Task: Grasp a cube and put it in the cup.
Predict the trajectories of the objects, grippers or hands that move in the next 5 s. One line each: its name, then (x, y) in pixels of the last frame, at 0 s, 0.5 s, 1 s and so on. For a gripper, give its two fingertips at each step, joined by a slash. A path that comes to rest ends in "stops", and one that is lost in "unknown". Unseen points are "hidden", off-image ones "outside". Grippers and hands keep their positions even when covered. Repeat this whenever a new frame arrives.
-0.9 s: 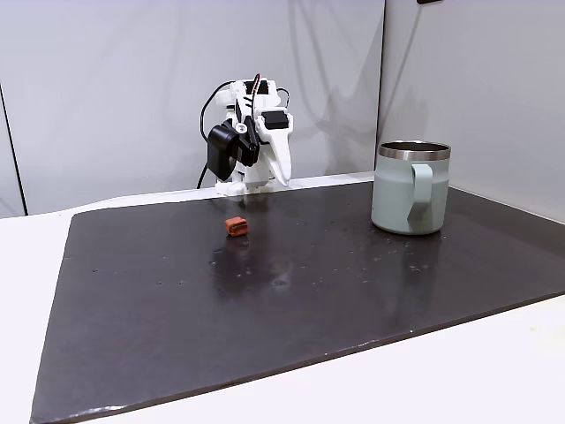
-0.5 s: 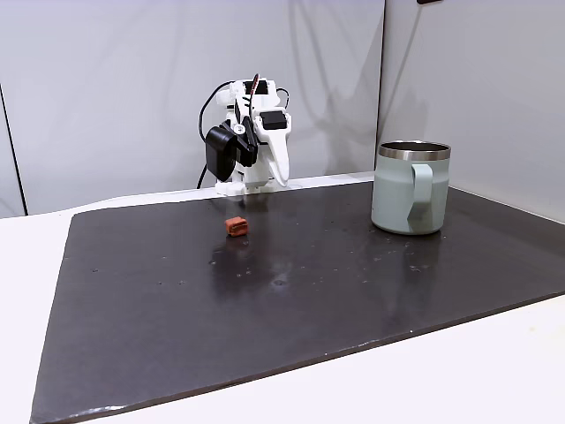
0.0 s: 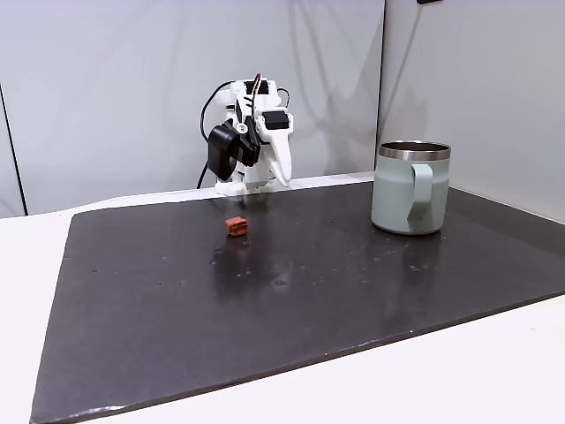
gripper: (286, 187)/(286, 187) (278, 152)/(278, 152) (257, 134)/(257, 134) (249, 137)/(249, 137) (245, 164)/(245, 164) (244, 174)/(244, 174) (236, 180)/(252, 185) (233, 195)/(249, 206) (228, 221)/(243, 235) (231, 231)/(245, 244) (232, 231)/(242, 241)

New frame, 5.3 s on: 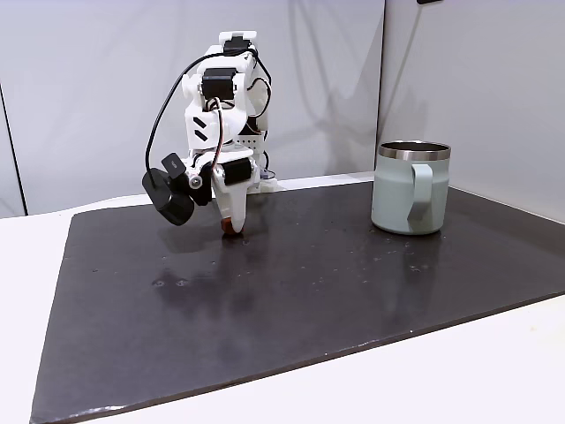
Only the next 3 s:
small red-brown cube: (231, 226) (231, 212) (271, 172) (311, 132) (349, 113) (384, 123) (412, 132)
gripper: (230, 231)/(235, 235) (231, 216)/(235, 220) (250, 138)/(255, 138) (272, 121)/(278, 118) (375, 117)/(384, 113) (413, 126)/(422, 123) (408, 134)/(429, 128)

